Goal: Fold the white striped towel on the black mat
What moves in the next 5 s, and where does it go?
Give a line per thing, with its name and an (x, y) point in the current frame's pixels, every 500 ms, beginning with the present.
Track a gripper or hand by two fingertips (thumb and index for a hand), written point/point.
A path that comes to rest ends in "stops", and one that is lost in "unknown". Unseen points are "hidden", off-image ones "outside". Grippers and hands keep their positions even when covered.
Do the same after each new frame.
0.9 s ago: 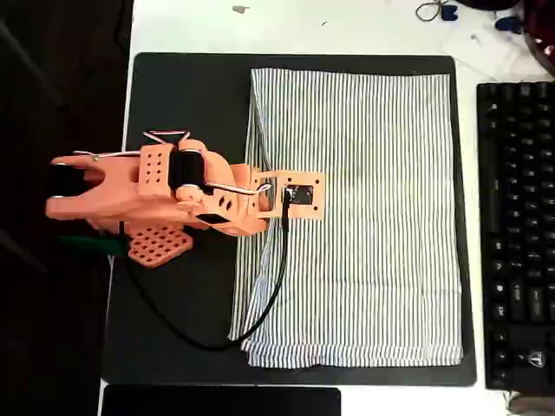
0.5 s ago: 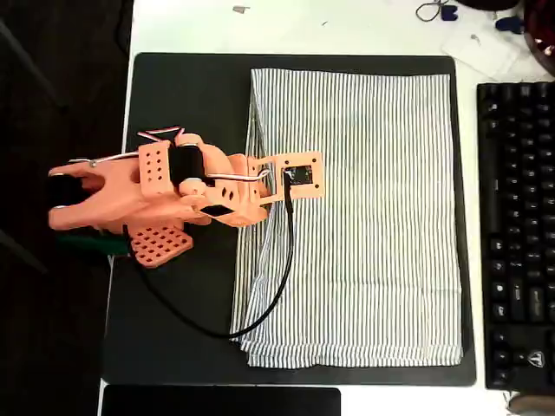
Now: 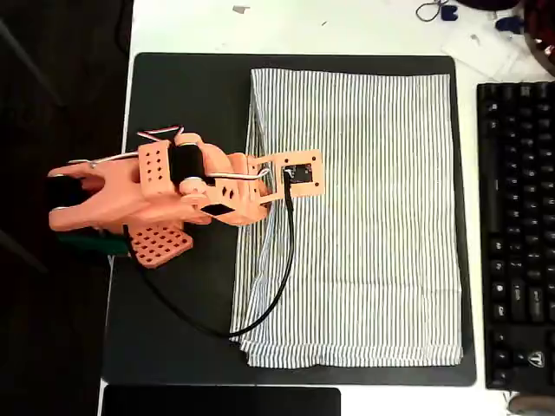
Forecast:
white striped towel: (349, 219) (349, 219) (349, 219) (349, 219) (349, 219) (348, 216) (347, 202) (346, 187) (345, 176) (344, 174) (346, 218)
orange robot gripper: (269, 185)/(270, 193) (270, 191)/(271, 198) (270, 187)/(271, 195) (263, 152)/(265, 161) (290, 102)/(294, 118) (332, 64)/(337, 90) (335, 54)/(339, 74) (338, 45)/(340, 57) (341, 43)/(342, 50) (343, 72)/(344, 79) (354, 163)/(353, 170)
human hand: outside outside outside outside outside (36, 411)/(48, 380) (28, 402)/(45, 366) (19, 393)/(42, 352) (12, 387)/(39, 341) outside outside

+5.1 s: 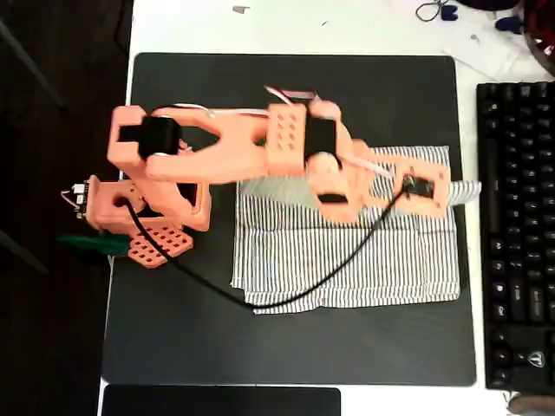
white striped towel: (347, 227) (345, 239) (345, 240) (345, 240) (345, 240) (345, 240) (357, 240) stops
orange robot gripper: (356, 181)/(355, 188) (355, 252)/(352, 259) (331, 273)/(320, 292) (288, 218)/(283, 234) (251, 218)/(246, 236) (242, 224)/(238, 241) (264, 222)/(261, 234) (264, 210)/(262, 220) (267, 200)/(267, 209) stops

